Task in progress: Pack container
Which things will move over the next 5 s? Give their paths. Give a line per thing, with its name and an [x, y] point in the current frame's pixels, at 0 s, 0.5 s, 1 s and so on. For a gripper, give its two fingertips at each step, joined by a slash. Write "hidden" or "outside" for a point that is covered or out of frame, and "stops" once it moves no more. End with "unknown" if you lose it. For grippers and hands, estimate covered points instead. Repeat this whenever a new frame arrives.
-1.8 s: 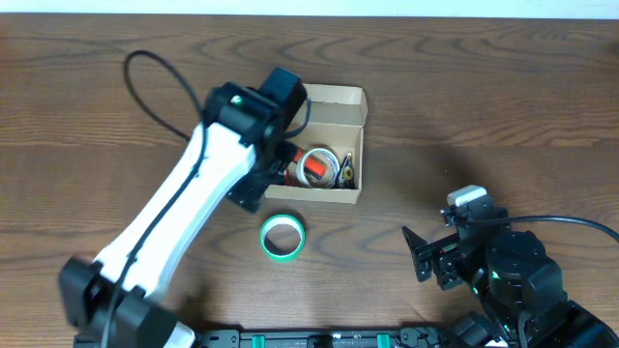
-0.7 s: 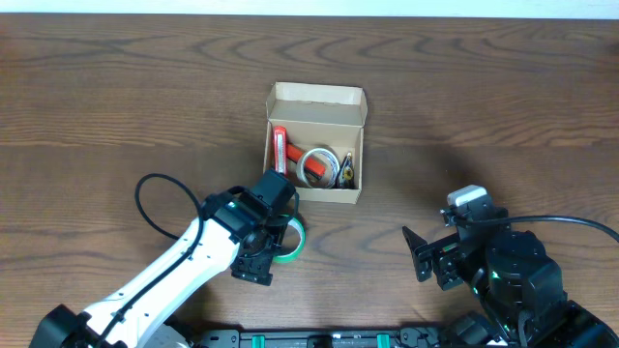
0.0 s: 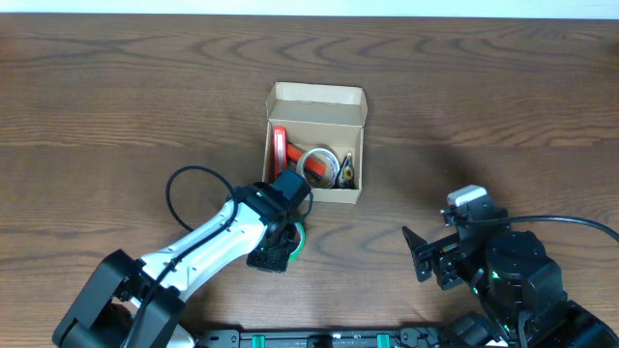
green tape roll: [282, 238] [281, 230] [268, 212] [292, 151] [309, 159] [317, 166] [312, 163] [308, 161] stops
robot's left gripper: [279, 266]/[284, 248] [279, 251]/[279, 250] [262, 228]/[262, 227] [281, 166]/[281, 165] [302, 177]/[302, 177] [306, 184]/[310, 178] [305, 183]/[317, 164] [300, 178]/[312, 158] [277, 180]/[290, 158] [250, 180]/[277, 136] [248, 180]/[275, 135]

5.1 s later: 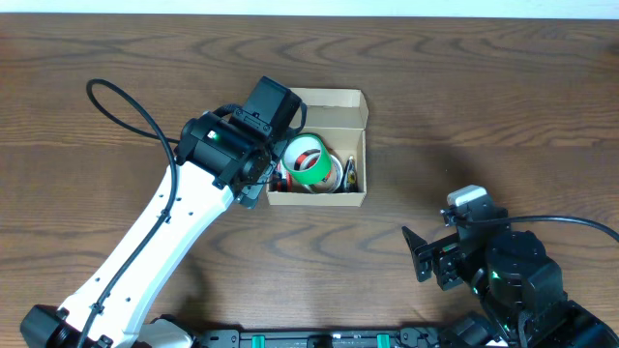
cardboard box with lid: [317, 147] [317, 147] [317, 147] [317, 147] [317, 147] [317, 147] [316, 146] [316, 143] [316, 136] [316, 129] [312, 126]
robot's left gripper: [246, 182]/[273, 138] [230, 172]/[267, 134] [168, 129]/[185, 102] [204, 117]/[204, 116] [234, 124]/[234, 124] [259, 111]/[259, 110] [265, 110]/[266, 109] [271, 106]/[271, 105] [270, 96]/[270, 96] [269, 87]/[269, 87] [273, 83]/[273, 82]
robot's right gripper: [405, 228]/[460, 205] [394, 205]/[449, 183] [394, 123]/[414, 118] [418, 116]/[418, 116] [385, 140]/[385, 140] [372, 130]/[372, 130] [359, 119]/[359, 119] [357, 112]/[357, 112] [355, 105]/[355, 105] [353, 96]/[353, 96] [347, 91]/[347, 91]

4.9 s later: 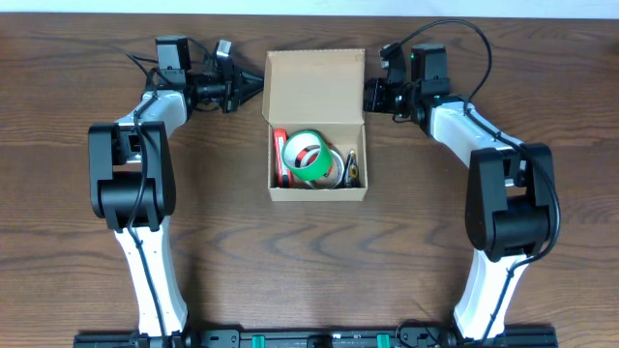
green tape roll: [307, 155] [297, 159] [295, 160] [294, 160] hidden hidden hidden hidden hidden hidden hidden
cardboard box with lid: [315, 126] [299, 129] [297, 132] [298, 137] [304, 150] [309, 162] stops
red utility knife: [282, 158] [272, 169] [270, 172] [270, 172] hidden hidden hidden hidden hidden hidden hidden
orange-red stapler: [310, 160] [301, 163] [299, 165] [299, 165] hidden hidden hidden hidden hidden hidden hidden
correction tape dispenser: [352, 169] [342, 162] [339, 162] [339, 162] hidden hidden hidden hidden hidden hidden hidden
robot's left gripper: [270, 82]/[270, 81] [271, 82]/[271, 82] [270, 53]/[270, 53] [304, 62]/[304, 62] [328, 68]/[328, 67] [370, 86]/[370, 86] [330, 63]/[330, 63] [316, 57]/[316, 57] [311, 74]/[312, 73] [270, 125]/[272, 123] [207, 103]/[251, 93]
robot's right gripper: [352, 91]/[352, 91] [339, 94]/[339, 94] [343, 94]/[343, 94] [350, 95]/[350, 95] [365, 90]/[365, 90] [361, 99]/[361, 99] [341, 127]/[341, 127] [333, 132]/[333, 132] [325, 138]/[325, 138] [325, 152]/[325, 152] [308, 179]/[308, 179]

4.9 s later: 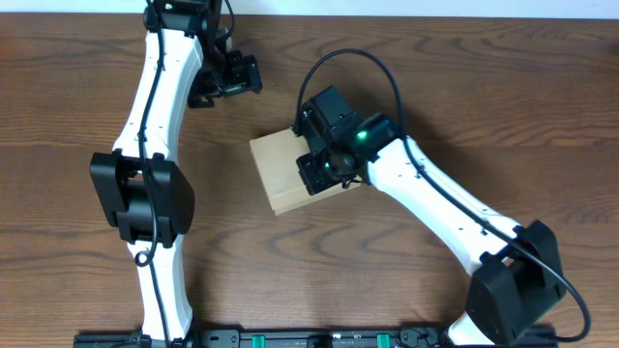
robot's left gripper: [214, 102]/[257, 91] [200, 111]/[245, 102] [198, 115]/[243, 107] [197, 116]/[243, 108] [188, 113]/[237, 104] [157, 108]/[214, 98] [134, 186]/[196, 180] [174, 230]/[223, 227] [177, 221]/[224, 215] [166, 220]/[215, 213] [160, 215]/[210, 219]
robot's right gripper: [309, 178]/[309, 178] [303, 182]/[303, 182] [302, 180]/[302, 180] [325, 179]/[330, 177] [324, 175]/[373, 157] [380, 178]/[436, 157] [402, 222]/[456, 197] [400, 232]/[451, 208] stops

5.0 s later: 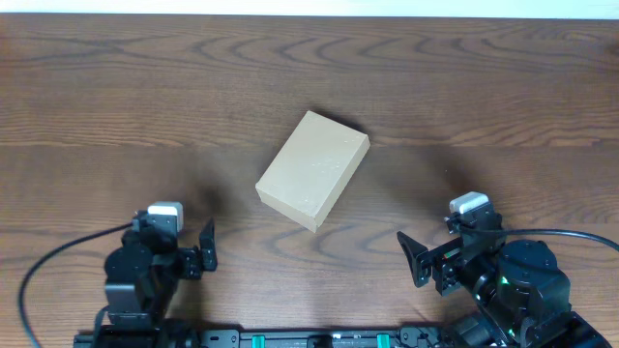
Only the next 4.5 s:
robot's left gripper: [160, 215]/[210, 219] [160, 231]/[209, 234] [159, 240]/[208, 244] stops
robot's right gripper: [400, 234]/[451, 209] [400, 234]/[451, 210] [400, 234]/[451, 210] [400, 234]/[451, 210] [423, 221]/[476, 212] [431, 221]/[479, 223] [423, 229]/[469, 228] stops

